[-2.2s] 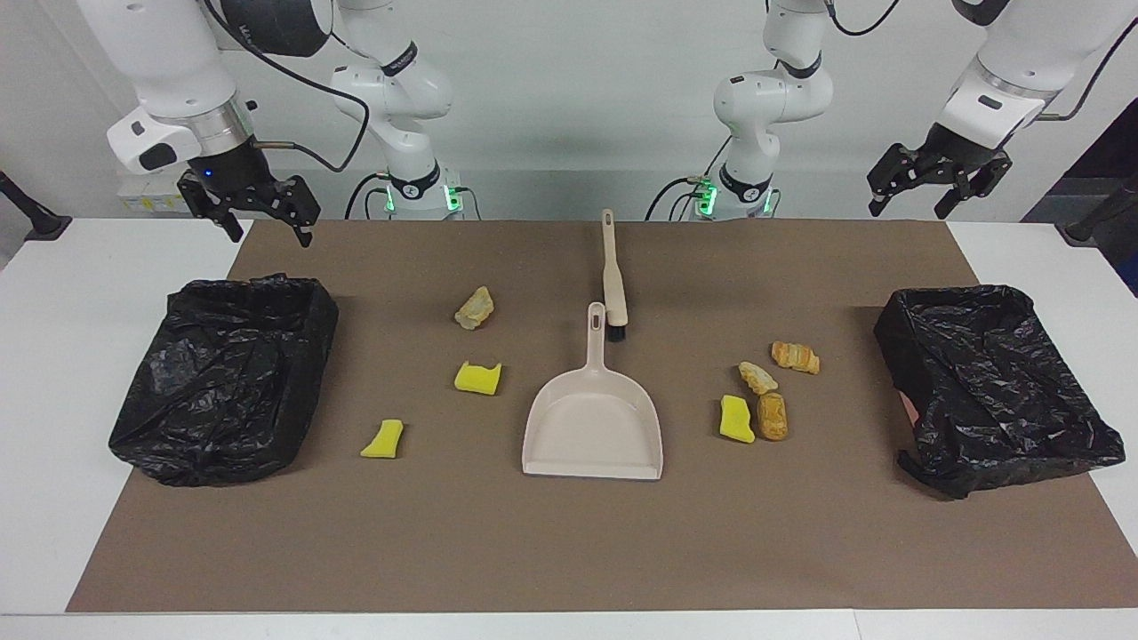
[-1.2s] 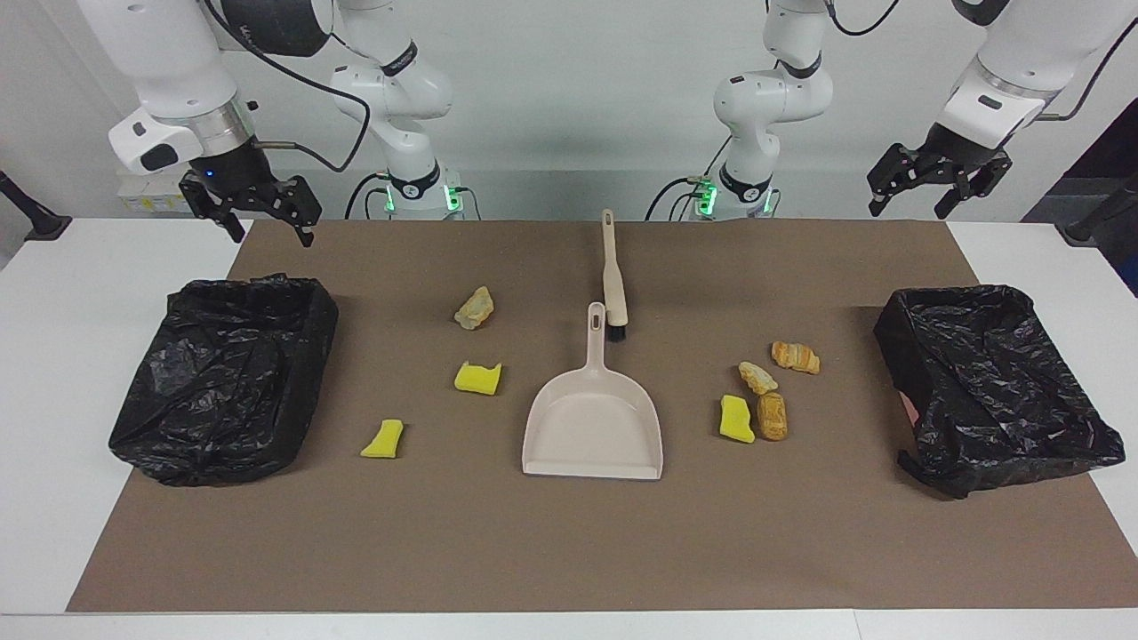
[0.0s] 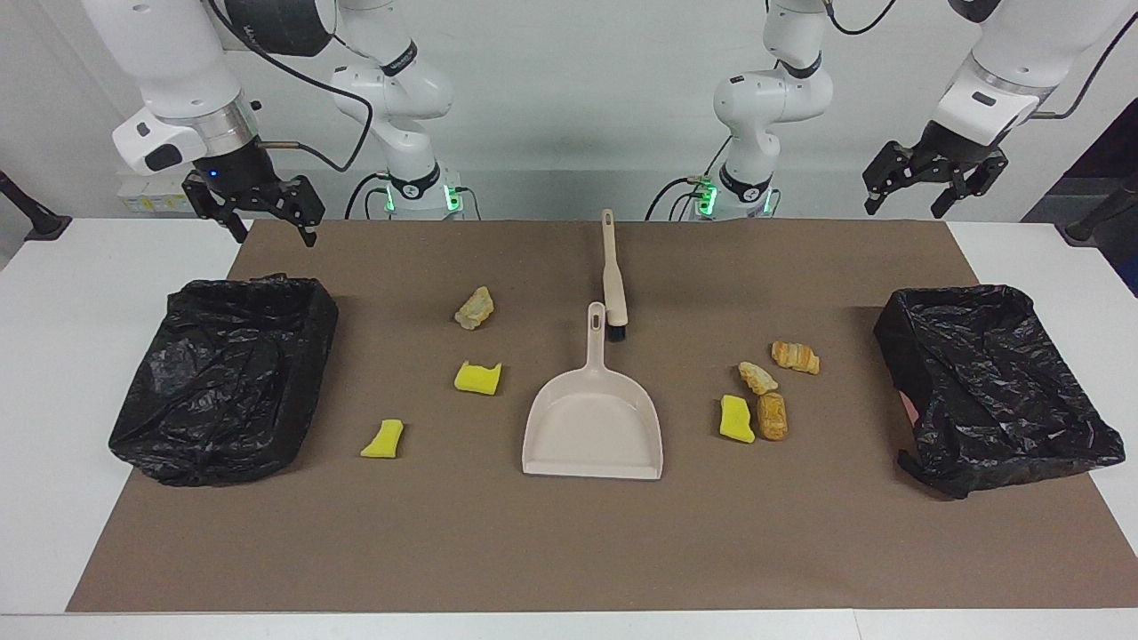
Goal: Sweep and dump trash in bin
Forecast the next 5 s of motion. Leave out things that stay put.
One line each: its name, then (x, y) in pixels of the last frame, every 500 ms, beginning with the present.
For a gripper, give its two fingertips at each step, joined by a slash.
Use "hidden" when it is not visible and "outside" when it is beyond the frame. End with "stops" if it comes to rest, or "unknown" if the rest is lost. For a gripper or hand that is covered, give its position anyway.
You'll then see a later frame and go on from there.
beige hand brush: (613, 279) (613, 279) (613, 279) (613, 279) (613, 279) (613, 279) (613, 279) (613, 279) (613, 279) (613, 279) (642, 270)
robot's left gripper: (871, 210)/(933, 212) (869, 210)/(931, 213) (872, 214)/(934, 217) (824, 230)/(885, 236) (775, 239)/(832, 248) (701, 225)/(753, 232) (627, 229)/(674, 235) (593, 246)/(636, 249) (588, 244)/(629, 247) (600, 249)/(618, 250) (634, 231)/(646, 232)
robot's right gripper: (246, 239)/(310, 243) (248, 240)/(313, 243) (279, 253)/(343, 253) (329, 286)/(390, 281) (408, 344)/(466, 341) (499, 371)/(553, 370) (544, 367)/(590, 368) (562, 349)/(604, 348) (568, 337)/(604, 335) (578, 332)/(594, 331) (564, 339)/(580, 335)

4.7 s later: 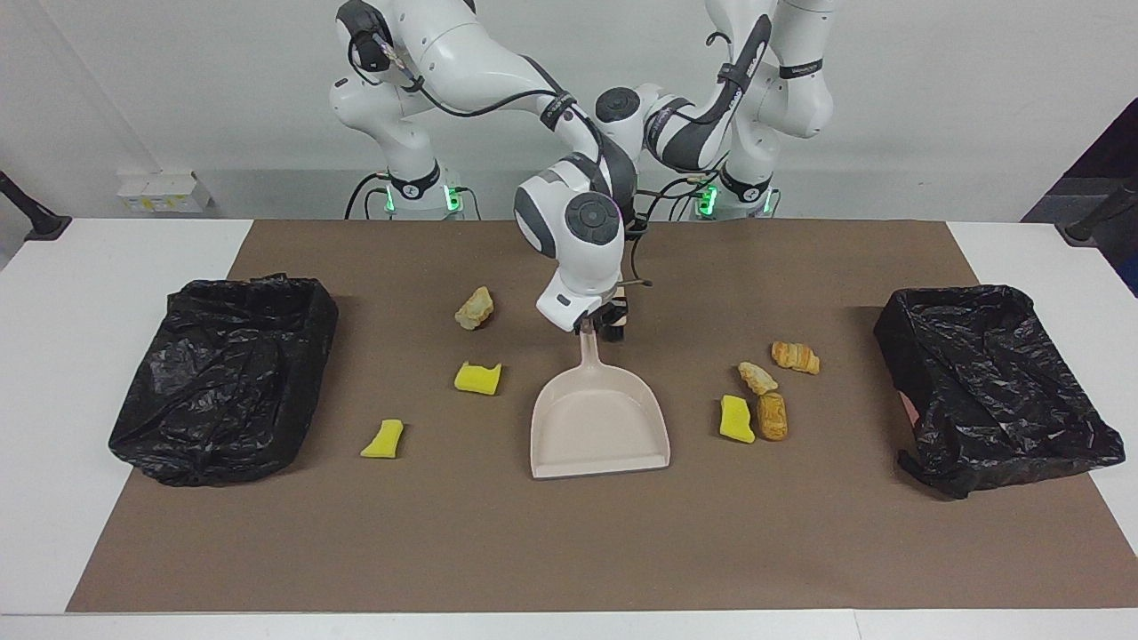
beige dustpan: (597, 409) (597, 414) (576, 396) (565, 377) (565, 367) (569, 368) stops
beige hand brush: (613, 279) (658, 264) (755, 282) (816, 309) (818, 329) (787, 336) (756, 344) (778, 358) (783, 377) (758, 367) (676, 344)
yellow sponge piece: (736, 420) (736, 420) (736, 420) (736, 420) (734, 422) (729, 427) (724, 431) (722, 434) (722, 434) (721, 434) (683, 430)
striped croissant: (795, 357) (795, 357) (795, 357) (795, 357) (782, 358) (755, 358) (727, 359) (724, 359) (724, 359) (722, 358) (681, 349)
pale bread piece: (757, 377) (757, 377) (757, 377) (757, 377) (751, 379) (738, 385) (725, 390) (725, 391) (725, 391) (710, 380) (642, 350)
golden brown bread roll: (772, 416) (772, 416) (772, 416) (772, 416) (769, 418) (765, 422) (760, 426) (758, 421) (760, 420) (736, 406) (648, 379)
robot's left gripper: (609, 246)/(621, 247) (658, 223)/(671, 223) (732, 225)/(746, 224) (811, 278)/(823, 274) (788, 296)/(800, 292) (742, 304)/(755, 302) (741, 300)/(754, 299) (770, 329)/(785, 329) (748, 328)/(761, 328) (690, 315)/(703, 315) (630, 296)/(642, 297)
robot's right gripper: (576, 334)/(592, 332) (544, 339)/(559, 333) (489, 330)/(504, 320) (476, 345)/(483, 330) (488, 353)/(491, 338) (487, 355)/(490, 341) stops

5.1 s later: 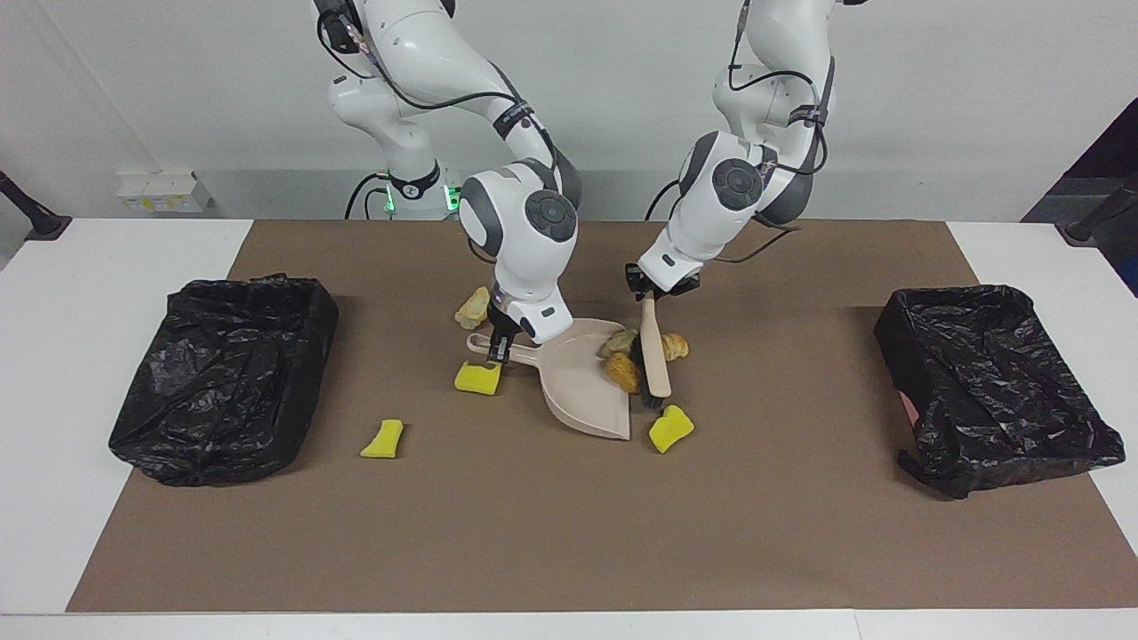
beige hand brush: (651, 338) (697, 317) (693, 311) (663, 311) (628, 311) (692, 330) (748, 405) (714, 406) (701, 392) (628, 339) (625, 335)
yellow sponge piece: (670, 428) (670, 428) (670, 428) (670, 428) (670, 428) (670, 428) (670, 428) (670, 428) (665, 424) (599, 398) (592, 400)
striped croissant: (667, 347) (666, 347) (664, 347) (646, 348) (624, 356) (645, 366) (645, 366) (645, 366) (644, 366) (600, 363) (595, 363)
pale bread piece: (621, 341) (619, 341) (619, 341) (610, 342) (601, 343) (605, 341) (605, 341) (605, 341) (604, 341) (588, 343) (583, 345)
golden brown bread roll: (621, 372) (613, 369) (610, 368) (608, 370) (608, 370) (608, 370) (608, 370) (608, 370) (607, 370) (569, 363) (565, 363)
robot's left gripper: (626, 291)/(639, 293) (681, 273)/(693, 270) (667, 273)/(678, 270) (620, 273)/(632, 271) (613, 266)/(626, 266) (685, 285)/(698, 287) (742, 358)/(756, 361) (712, 358)/(726, 361) (674, 313)/(687, 315) (615, 299)/(627, 301) (619, 301)/(631, 302)

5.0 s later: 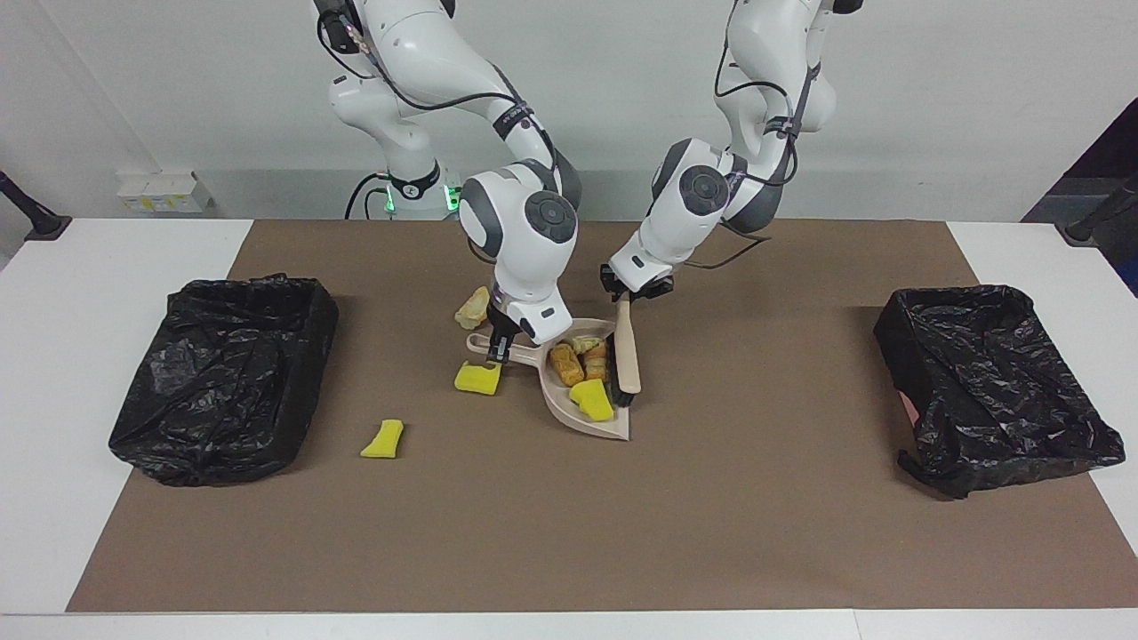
beige dustpan: (574, 372) (556, 377) (497, 363) (388, 337) (285, 310) (184, 330) (158, 363) (147, 364) (132, 361) (124, 356) (122, 352)
beige hand brush: (624, 336) (672, 314) (663, 298) (643, 288) (637, 292) stops
yellow sponge piece: (592, 400) (574, 407) (514, 395) (405, 368) (303, 340) (193, 362) (162, 396) stops
striped croissant: (596, 363) (581, 368) (524, 353) (418, 324) (317, 295) (223, 322) (209, 361) (253, 384) stops
pale bread piece: (583, 345) (568, 348) (510, 334) (401, 307) (298, 279) (210, 302) (209, 333) (258, 351) (252, 358) stops
golden brown bread roll: (565, 363) (547, 369) (487, 356) (377, 331) (273, 306) (175, 322) (161, 348) (224, 358) (223, 377) (209, 380) (212, 379)
robot's left gripper: (618, 301)/(631, 302) (663, 261)/(676, 261) (637, 244)/(650, 243) (627, 253)/(639, 253) (621, 257)/(632, 256) (621, 258)/(632, 258) (621, 260)/(632, 259) (620, 263)/(631, 262) (617, 265)/(633, 264) (622, 275)/(667, 272) (716, 280)/(766, 283)
robot's right gripper: (488, 364)/(491, 349) (461, 368)/(465, 352) (376, 359)/(380, 343) (289, 348)/(293, 330) (173, 324)/(177, 307) (49, 314)/(61, 298) (24, 314)/(41, 298) (11, 314)/(26, 296) outside/(1, 290) outside (3, 312)/(7, 291)

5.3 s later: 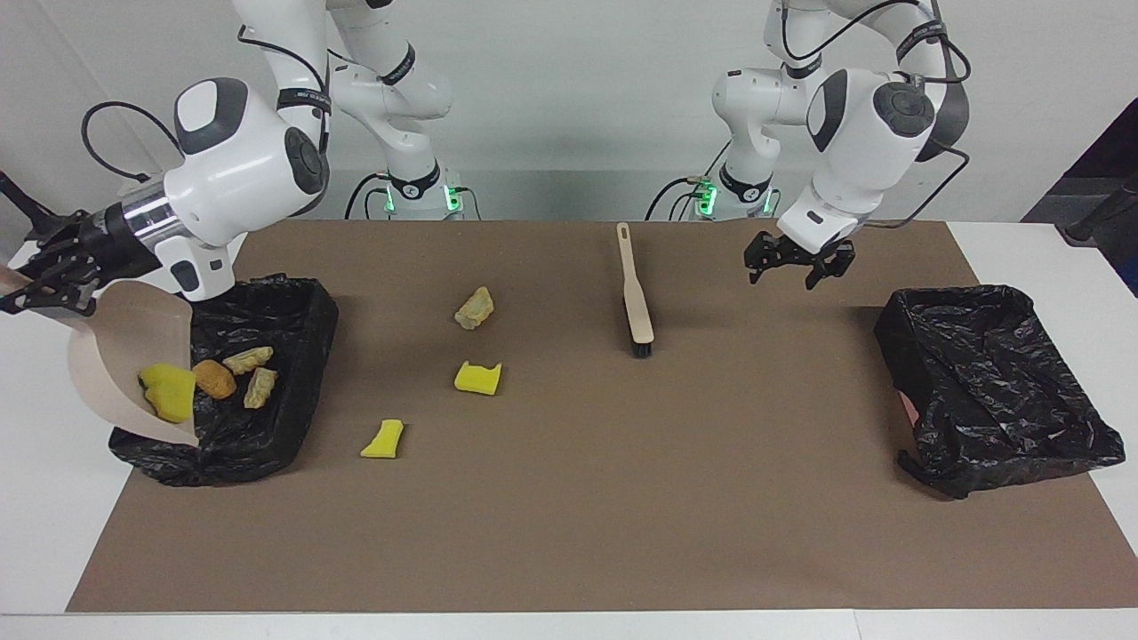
beige dustpan: (121, 350) (122, 350) (130, 347) (128, 337) (135, 345) (128, 340) (105, 336) (85, 327) (81, 312) (175, 327) (286, 341)
yellow sponge piece: (167, 391) (165, 392) (187, 386) (193, 372) (201, 379) (198, 372) (175, 370) (164, 376) (188, 408) (185, 417) (185, 418)
robot's left gripper: (754, 281)/(806, 286) (814, 259)/(874, 264) (822, 241)/(884, 247) (836, 235)/(896, 238) (872, 223)/(930, 225) (913, 216)/(974, 219) (902, 206)/(967, 210) (875, 212)/(939, 218) stops
robot's right gripper: (2, 307)/(7, 285) (8, 292)/(19, 273) (11, 293)/(19, 273) (7, 302)/(8, 280) (10, 296)/(17, 276) (1, 307)/(3, 286) (3, 315)/(8, 297) outside outside (53, 279)/(59, 261) (169, 310)/(178, 295)

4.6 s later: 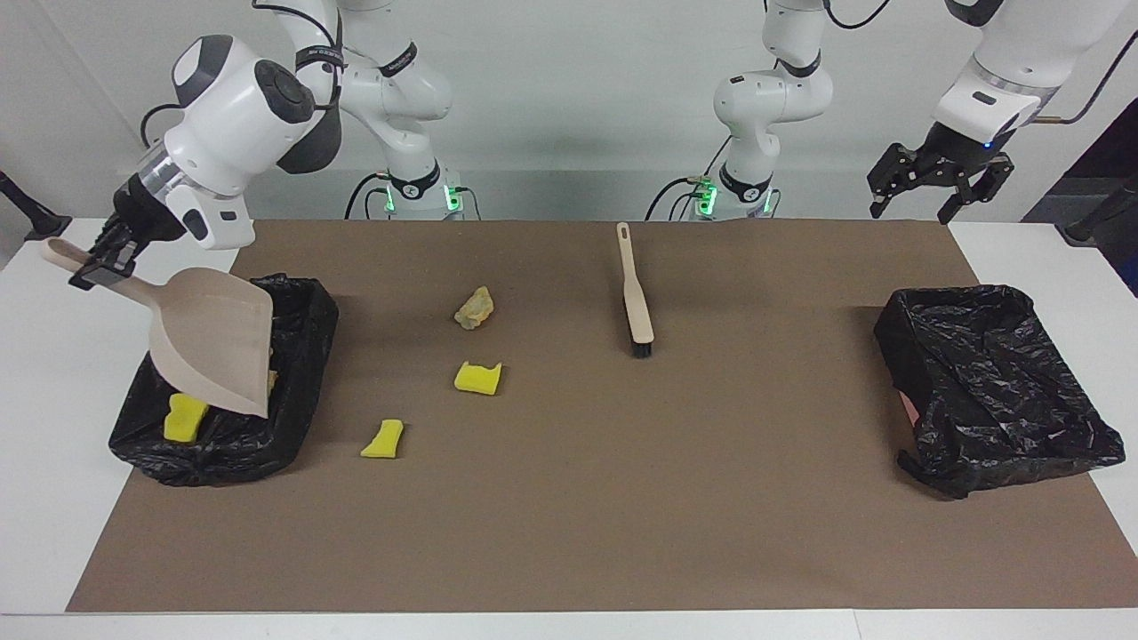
beige dustpan: (199, 331) (308, 344) (396, 377) (481, 400) (557, 418) (583, 443) stops
robot's right gripper: (81, 286)/(88, 269) (190, 313)/(200, 299) (304, 328)/(318, 316) (427, 320)/(444, 314) (541, 333)/(558, 332) (566, 364)/(587, 362) (567, 341)/(616, 336) (594, 283)/(641, 279) (604, 264)/(645, 258) (606, 266)/(635, 262) (616, 265)/(634, 263)

